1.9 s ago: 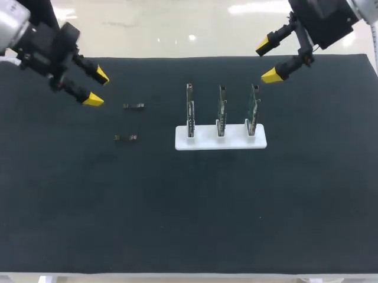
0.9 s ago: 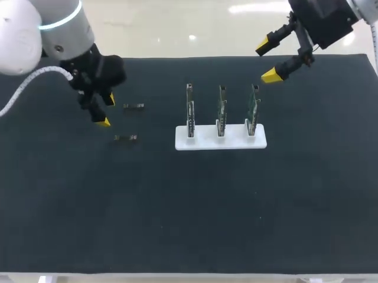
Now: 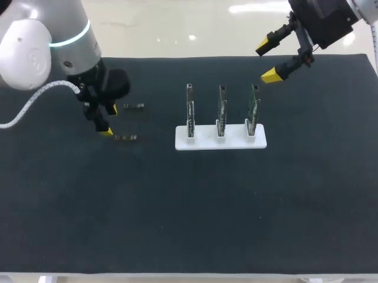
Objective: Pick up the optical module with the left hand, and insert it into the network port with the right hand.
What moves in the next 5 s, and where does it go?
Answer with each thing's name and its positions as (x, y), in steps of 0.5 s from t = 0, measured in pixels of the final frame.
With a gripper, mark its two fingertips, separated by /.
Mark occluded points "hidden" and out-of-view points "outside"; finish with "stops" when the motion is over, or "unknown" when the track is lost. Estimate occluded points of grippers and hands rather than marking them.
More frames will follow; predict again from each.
small metal optical module: (125, 138) (125, 138) (125, 138) (125, 138) (125, 138) (126, 137) (127, 114) (123, 90) (119, 82) (123, 76) (143, 69)
robot's left gripper: (114, 112)/(108, 137) (108, 115)/(102, 141) (114, 121)/(108, 146) (118, 123)/(112, 149) (119, 129)/(115, 147) (120, 133)/(117, 144) (122, 113)/(119, 123) (120, 91)/(117, 101) (116, 81)/(112, 92) (120, 77)/(115, 88) (145, 72)/(142, 83)

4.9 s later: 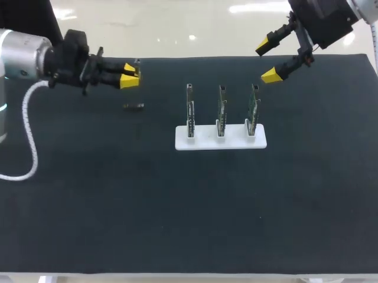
small metal optical module: (138, 70) (166, 64) (190, 64) (198, 67) stops
robot's left gripper: (140, 72)/(137, 83) (169, 67)/(166, 79) (193, 68)/(191, 80) (202, 71)/(200, 82) stops
robot's right gripper: (264, 79)/(259, 54) (264, 79)/(259, 54) (264, 79)/(259, 54) (264, 79)/(259, 54) (262, 75)/(258, 51) (229, 72)/(232, 48) (210, 70)/(214, 45) (201, 72)/(205, 46) (198, 71)/(202, 51) (199, 67)/(201, 56) (197, 64)/(198, 58)

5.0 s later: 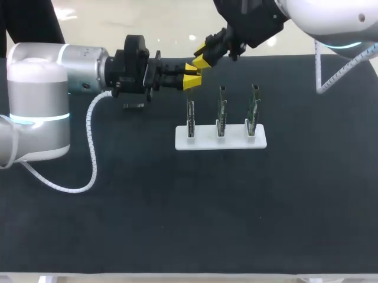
small metal optical module: (200, 68) (200, 68) (200, 69) (199, 69) (199, 68) (198, 68) (209, 68) (220, 69) (222, 71) (222, 74) (223, 77)
robot's left gripper: (202, 71)/(200, 82) (202, 67)/(200, 86) (193, 65)/(190, 93) (161, 64)/(156, 91) (143, 63)/(133, 88) stops
robot's right gripper: (197, 64)/(198, 58) (196, 63)/(197, 59) (197, 63)/(198, 59) (196, 63)/(197, 59) (195, 63)/(196, 59) (195, 63)/(196, 58) (205, 63)/(206, 58) (221, 65)/(220, 61) (218, 70)/(217, 66) (219, 72)/(218, 68) (220, 73)/(220, 69)

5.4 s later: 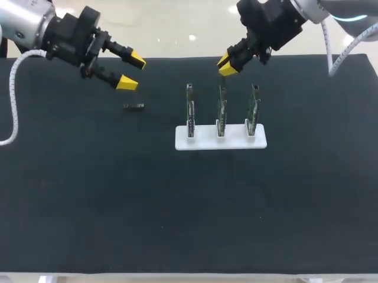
small metal optical module: (224, 77) (223, 77) (222, 78) (222, 79) (221, 80) (222, 86) (223, 90) stops
robot's right gripper: (222, 72)/(221, 68) (221, 73)/(220, 69) (221, 73)/(220, 69) (220, 74)/(220, 70) (220, 75)/(220, 71) (221, 79)/(219, 69) (222, 80)/(220, 67) (219, 79)/(219, 79) (218, 81)/(218, 81) (222, 83)/(222, 83) (222, 85)/(222, 85)

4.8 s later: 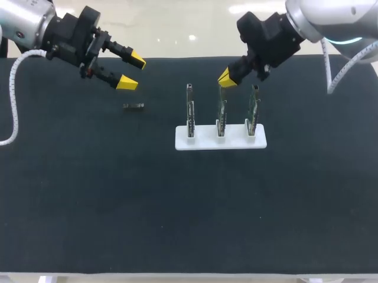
robot's left gripper: (145, 63)/(135, 88) (145, 63)/(135, 88) (145, 63)/(135, 88) (145, 63)/(135, 88) (145, 63)/(135, 88) (145, 63)/(135, 88) (139, 64)/(132, 89) (132, 63)/(122, 89) (126, 68)/(118, 90) (122, 80)/(116, 99) (126, 83)/(120, 103)
robot's right gripper: (222, 84)/(222, 84) (222, 86)/(222, 85) (228, 74)/(228, 74) (268, 66)/(268, 66) (287, 61)/(286, 60) (290, 67)/(284, 53) (292, 73)/(282, 49) stops

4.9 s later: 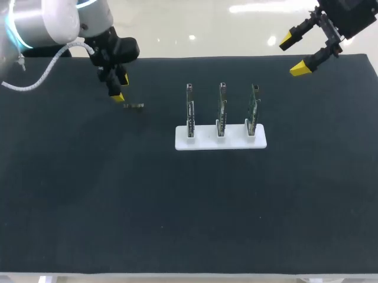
small metal optical module: (133, 106) (133, 106) (133, 106) (133, 106) (133, 106) (133, 106) (131, 99) (128, 87) (125, 75) (119, 71) (117, 73)
robot's left gripper: (126, 82)/(120, 102) (126, 85)/(120, 106) (122, 86)/(117, 107) (125, 91)/(121, 113) (125, 94)/(122, 116) (126, 98)/(124, 115) (128, 102)/(126, 111) (129, 85)/(127, 94) (126, 74)/(122, 84) (117, 75)/(112, 85) (117, 75)/(113, 85)

